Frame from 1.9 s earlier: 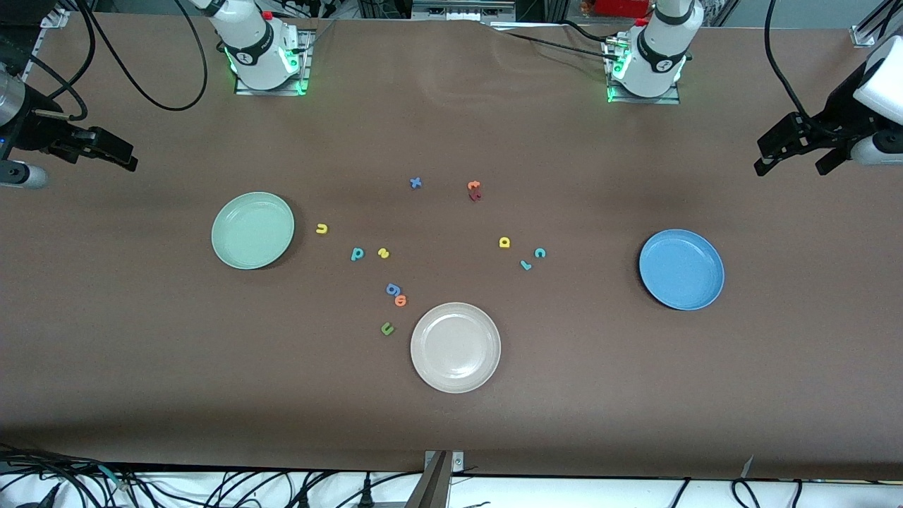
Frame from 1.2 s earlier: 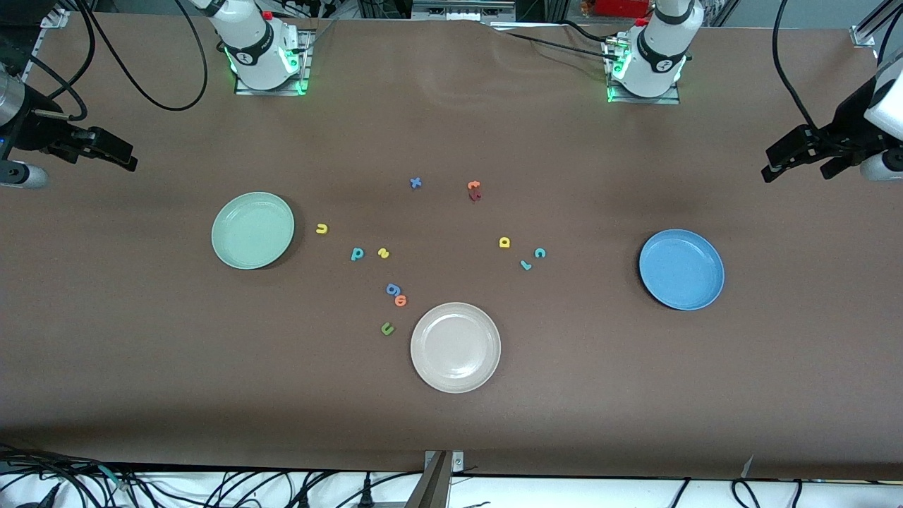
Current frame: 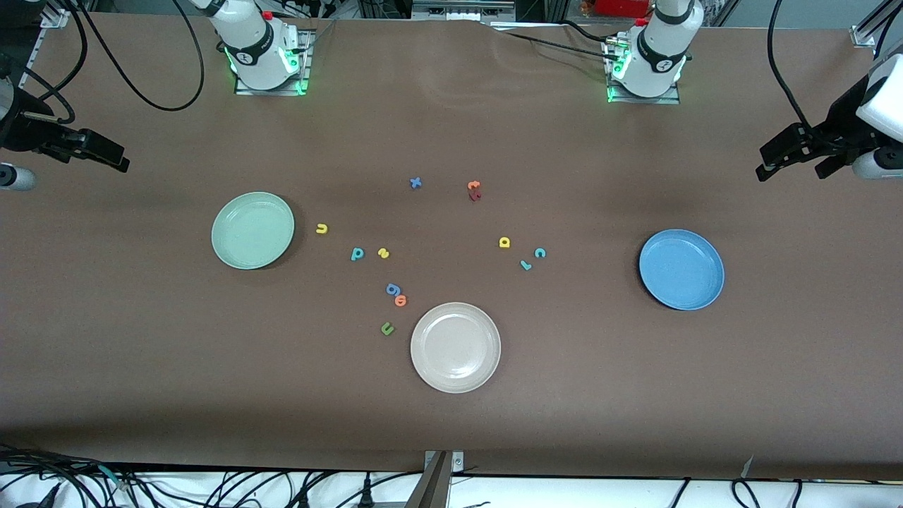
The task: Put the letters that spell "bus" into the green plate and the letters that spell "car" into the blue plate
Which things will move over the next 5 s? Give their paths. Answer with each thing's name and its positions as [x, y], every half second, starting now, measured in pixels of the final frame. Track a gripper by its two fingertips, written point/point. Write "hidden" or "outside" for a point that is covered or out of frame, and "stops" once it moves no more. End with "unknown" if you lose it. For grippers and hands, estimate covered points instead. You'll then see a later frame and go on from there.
robot's right gripper: [72, 158]/[125, 167] [72, 158]/[125, 167] [71, 158]/[124, 167] [71, 158]/[124, 167] [71, 158]/[124, 167] [71, 158]/[124, 167] [71, 158]/[124, 167] [71, 158]/[124, 167] [72, 158]/[125, 167] [98, 169]/[150, 174] [111, 184]/[163, 189]

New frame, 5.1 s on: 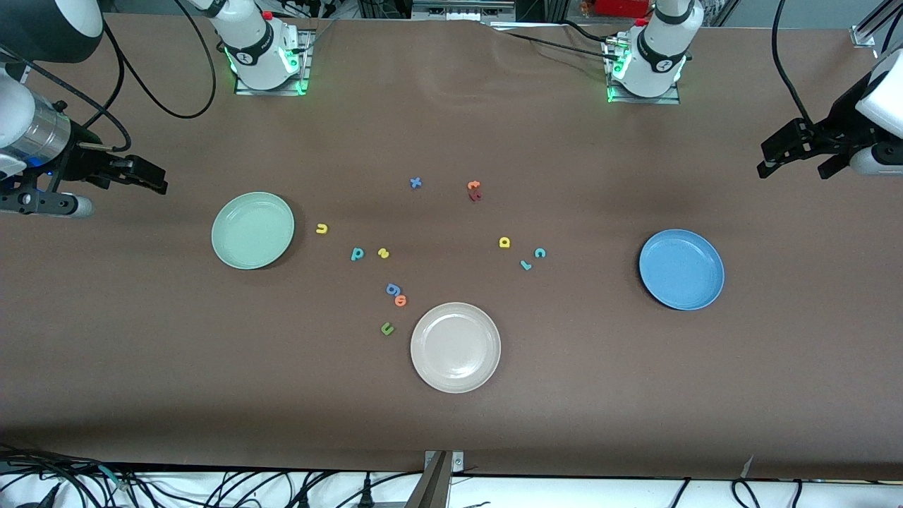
robot's left gripper: [760, 173]/[817, 173] [761, 173]/[817, 173] [761, 173]/[817, 173] [760, 173]/[816, 174] [743, 185]/[797, 185] [690, 203]/[738, 206] [621, 241]/[665, 250] [574, 254]/[614, 260] [532, 253]/[570, 252] [532, 257]/[567, 255] [527, 253]/[554, 251]
robot's right gripper: [111, 184]/[163, 189] [185, 215]/[233, 221] [228, 229]/[273, 239] [262, 237]/[302, 252] [294, 231]/[328, 245] [304, 220]/[336, 232] [311, 219]/[339, 229] [315, 223]/[337, 231] [320, 230]/[333, 235] [301, 232]/[316, 238] [305, 233]/[329, 242]

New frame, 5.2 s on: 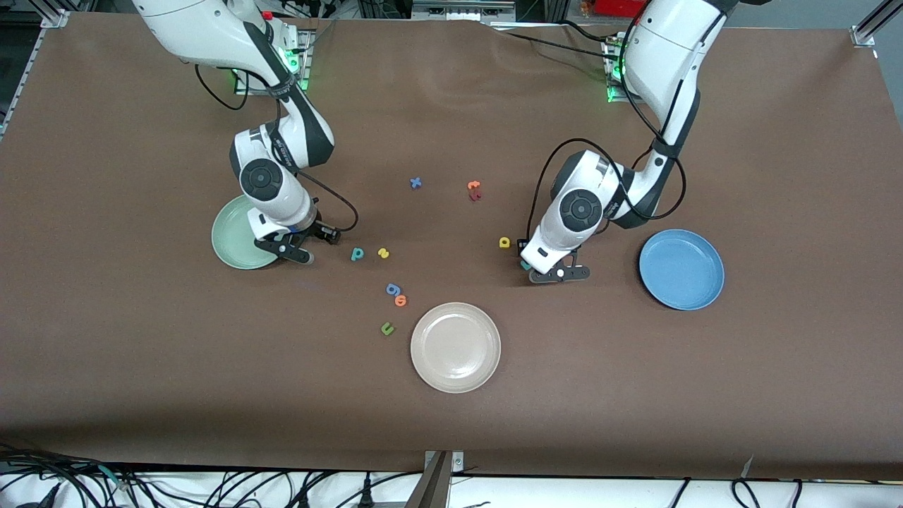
teal letter b: [357, 254] [357, 254] [357, 254] [357, 254] [357, 254] [357, 254] [357, 254] [357, 254] hidden [267, 217] [267, 217]
robot's left gripper: [527, 253]/[553, 251] [532, 254]/[546, 253] [535, 254]/[545, 254] [582, 273]/[593, 274] [642, 275]/[652, 279] [663, 268]/[675, 273] [656, 264]/[684, 279] [595, 260]/[626, 267] [550, 259]/[580, 253] [520, 260]/[545, 244] [513, 264]/[530, 253]
robot's right gripper: [308, 233]/[330, 241] [319, 233]/[331, 237] [309, 233]/[319, 235] [237, 230]/[253, 232] [255, 224]/[292, 232] [330, 238]/[358, 250] [348, 249]/[369, 258] [353, 252]/[362, 256] [295, 244]/[306, 247] [262, 225]/[289, 232] [301, 231]/[336, 246]

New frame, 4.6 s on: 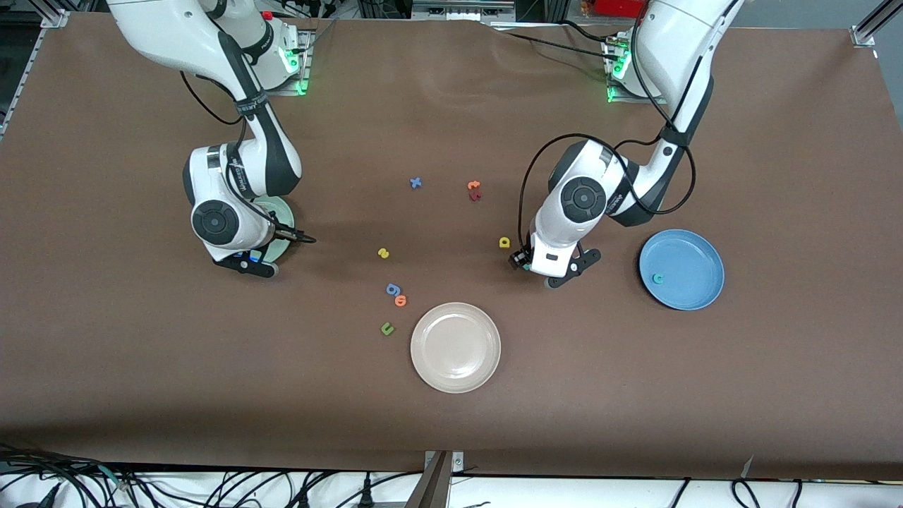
yellow letter s: [384, 253] hidden hidden hidden hidden hidden hidden [269, 246] stops
teal letter r: [525, 265] hidden hidden hidden hidden hidden hidden hidden [672, 265] hidden [672, 265]
robot's left gripper: [517, 262]/[540, 248] [512, 264]/[528, 254] [512, 262]/[528, 254] [516, 261]/[527, 256] [521, 261]/[524, 259] [535, 271]/[539, 269] [605, 283]/[609, 283] [663, 278]/[667, 279] [681, 263]/[685, 264] [662, 260]/[685, 268] [580, 249]/[616, 260]
robot's right gripper: [260, 225]/[292, 234] [320, 233]/[354, 250] [369, 249]/[389, 262] [377, 245]/[395, 257] [382, 250]/[390, 255] [329, 246]/[339, 250] [257, 231]/[268, 234] [240, 229]/[272, 236] [205, 224]/[252, 231] [139, 194]/[191, 199] [78, 161]/[132, 164]

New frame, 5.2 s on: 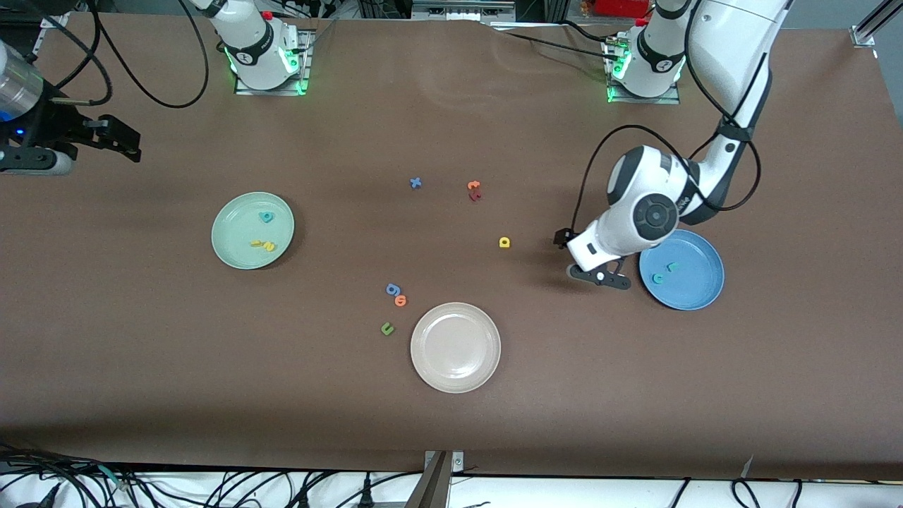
yellow letter a: [504, 243] hidden hidden hidden hidden hidden hidden hidden hidden hidden [677, 288]
robot's left gripper: [561, 245]/[597, 253] [512, 233]/[548, 237] [497, 240]/[531, 240] [489, 239]/[519, 238] [496, 242]/[520, 241] [502, 243]/[512, 243] [525, 260]/[536, 260] [605, 280]/[616, 283] [657, 285]/[668, 290] [674, 277]/[694, 288] [682, 286]/[722, 305]

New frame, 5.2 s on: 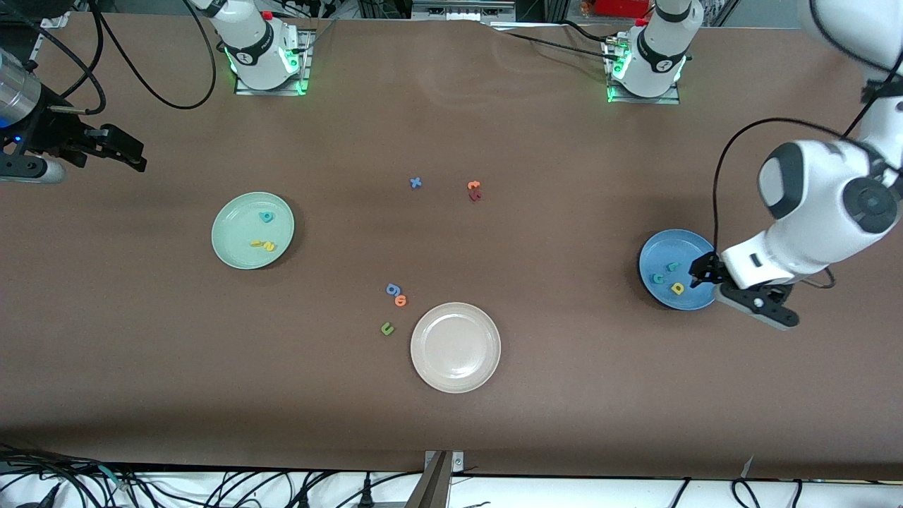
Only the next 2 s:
robot's left gripper: [695, 284]/[738, 305] [740, 277]/[798, 301] [757, 279]/[820, 301] [760, 258]/[819, 279] [765, 234]/[819, 235]

